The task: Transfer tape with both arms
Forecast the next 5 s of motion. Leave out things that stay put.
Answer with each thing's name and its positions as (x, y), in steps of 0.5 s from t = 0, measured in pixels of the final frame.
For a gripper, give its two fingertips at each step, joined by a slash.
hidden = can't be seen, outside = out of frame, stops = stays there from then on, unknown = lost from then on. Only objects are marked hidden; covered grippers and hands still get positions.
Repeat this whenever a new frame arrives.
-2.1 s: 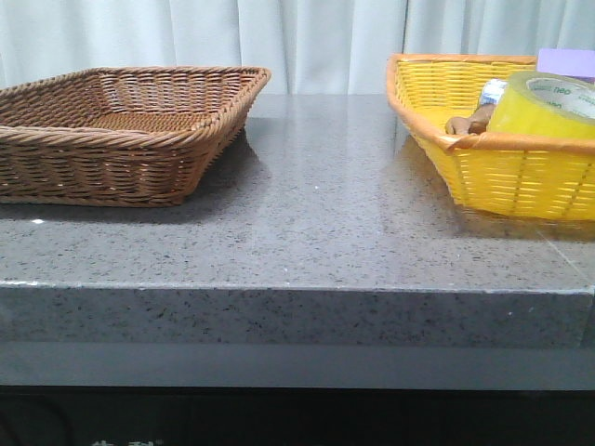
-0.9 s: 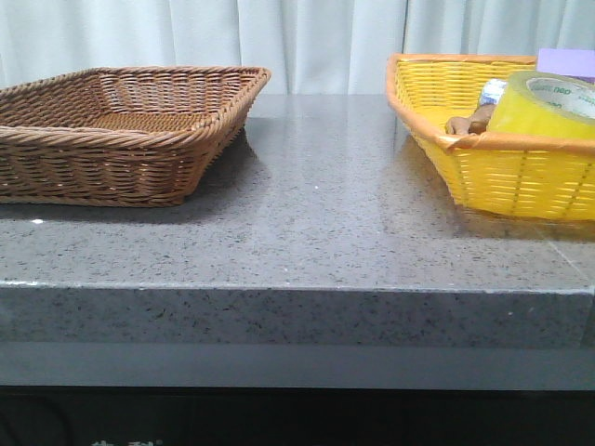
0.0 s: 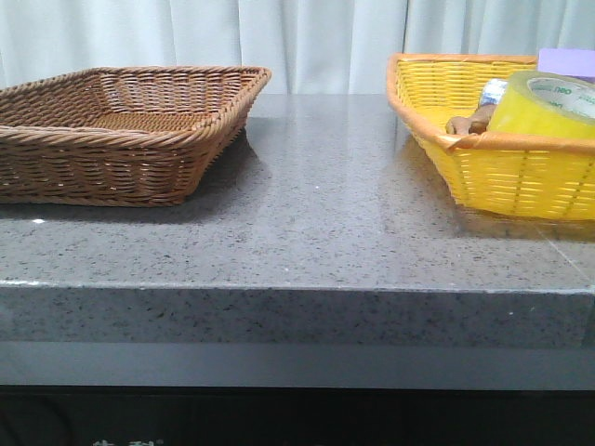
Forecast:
yellow tape roll: (549, 113) (549, 113) (549, 113) (549, 113) (549, 113) (554, 82) (527, 26) (404, 69) (307, 152) (313, 173) (322, 198)
robot's right gripper: outside outside outside outside (588, 110)/outside outside outside outside (344, 137)/(366, 137) (344, 134)/(368, 132) (333, 118)/(367, 117)

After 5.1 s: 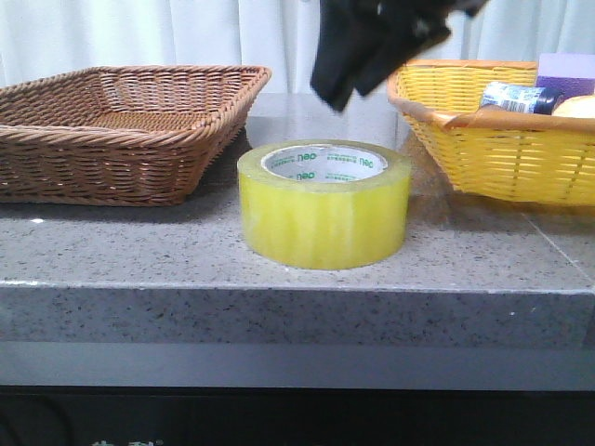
yellow tape roll: (324, 203) (324, 203) (324, 203) (324, 203) (324, 203) (324, 203) (324, 203) (336, 204) (342, 145) (290, 60) (174, 29)
robot's left gripper: outside outside outside outside (252, 7)/(307, 15) (287, 71)/(324, 91) (296, 129)/(329, 155) (304, 151)/(318, 162) (310, 98)/(319, 105) (264, 4)/(274, 9) outside
robot's right gripper: (327, 89)/(361, 89) outside outside outside outside stops

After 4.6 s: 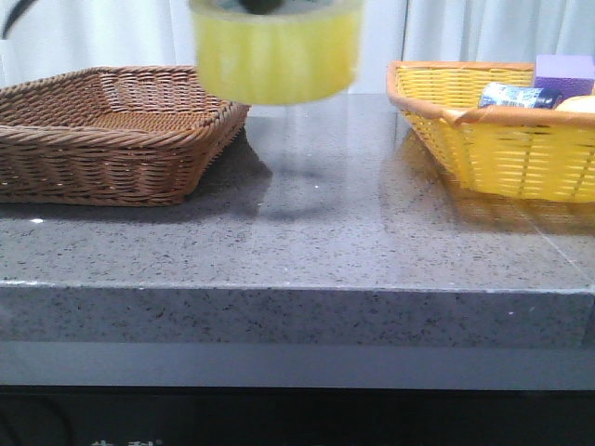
yellow tape roll: (276, 43) (148, 26) (123, 119) stops
robot's left gripper: outside/(243, 1) (97, 4)/(113, 2) (78, 60)/(101, 61) (75, 38)/(92, 39) outside outside outside stops

